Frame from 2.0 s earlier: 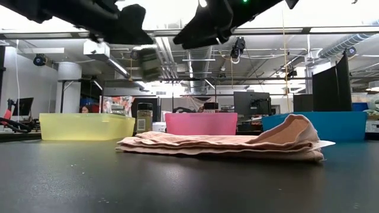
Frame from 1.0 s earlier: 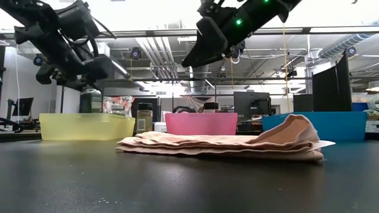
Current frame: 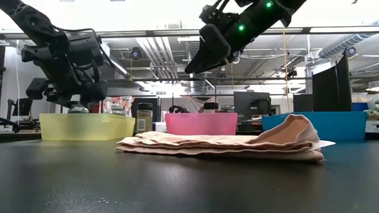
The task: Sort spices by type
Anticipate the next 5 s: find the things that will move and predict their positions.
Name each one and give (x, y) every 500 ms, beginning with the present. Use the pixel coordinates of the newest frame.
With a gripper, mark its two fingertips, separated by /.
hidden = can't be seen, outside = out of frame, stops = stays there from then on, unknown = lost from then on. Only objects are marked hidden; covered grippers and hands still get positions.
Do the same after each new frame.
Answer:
left gripper: (70, 107)/(88, 106) (72, 103)/(90, 103) (73, 99)/(92, 100) (79, 87)/(98, 86) (110, 70)/(113, 67) (85, 5)/(89, 1) (88, 6)/(90, 2) (90, 6)/(90, 3) stops
right gripper: (185, 71)/(194, 73) (185, 72)/(195, 74) (186, 73)/(195, 75) (187, 75)/(196, 76) (182, 67)/(192, 70) (159, 56)/(168, 59) (151, 67)/(158, 69) (142, 79)/(148, 80) (139, 90)/(146, 90) (138, 102)/(147, 101) (136, 108)/(146, 107)

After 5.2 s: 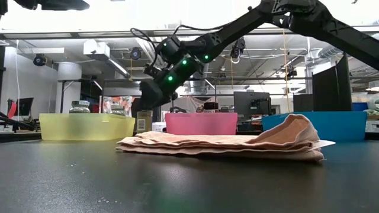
tan spice bottle with black cap: (144, 119) (145, 119) (146, 103) (160, 93) (184, 94) (186, 109) (187, 119) stops
right gripper: (136, 109)/(146, 109) (137, 110)/(144, 109) (139, 92)/(145, 91) (155, 81)/(161, 81) (178, 83)/(185, 83) (179, 99)/(186, 99) (181, 108)/(187, 108) (178, 107)/(188, 107) (180, 104)/(188, 103) (182, 94)/(189, 93) (185, 101)/(189, 101)

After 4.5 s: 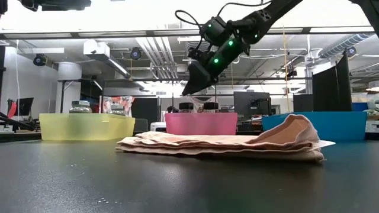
right gripper: (182, 94)/(189, 93) (185, 101)/(189, 101) (186, 98)/(189, 98) (190, 98)/(193, 97) (189, 98)/(192, 98) (189, 90)/(192, 90) (188, 82)/(191, 82) (234, 51)/(238, 48) outside outside outside

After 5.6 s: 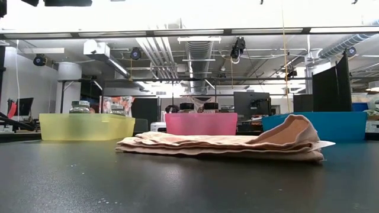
small clear spice shaker: hidden hidden hidden hidden hidden hidden hidden (290, 70) (275, 77) (291, 95) (300, 115)
right gripper: outside outside outside outside outside outside outside (286, 65)/(295, 60) (270, 78)/(283, 74) (285, 96)/(298, 92) (293, 115)/(307, 112)

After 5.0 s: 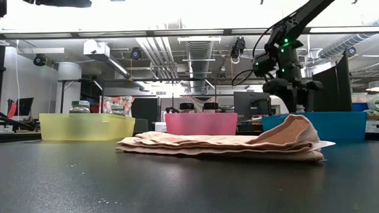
left gripper: (91, 6)/(91, 3) (91, 6)/(91, 3) (91, 6)/(91, 3) (92, 6)/(91, 3) (95, 7)/(94, 4) (98, 8)/(98, 5) (102, 8)/(101, 6) (89, 22)/(89, 18) (92, 35)/(91, 32) (94, 39)/(92, 35) (94, 43)/(93, 40)
right gripper: (293, 114)/(307, 111) (293, 121)/(307, 118) (287, 117)/(306, 115) (254, 53)/(262, 60) (237, 15)/(237, 27) (238, 12)/(233, 25) (239, 8)/(228, 22) (265, 4)/(248, 15) (298, 7)/(277, 17) (329, 8)/(304, 14) (338, 13)/(317, 11)

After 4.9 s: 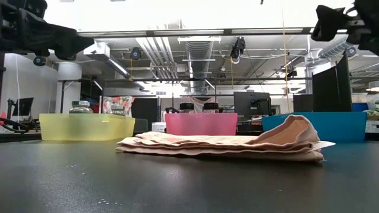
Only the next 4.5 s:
left gripper: (94, 43)/(93, 39) (95, 45)/(94, 41) (96, 48)/(95, 45) stops
right gripper: (339, 10)/(317, 8) (333, 24)/(314, 22) (325, 28)/(314, 25) (319, 28)/(313, 26) stops

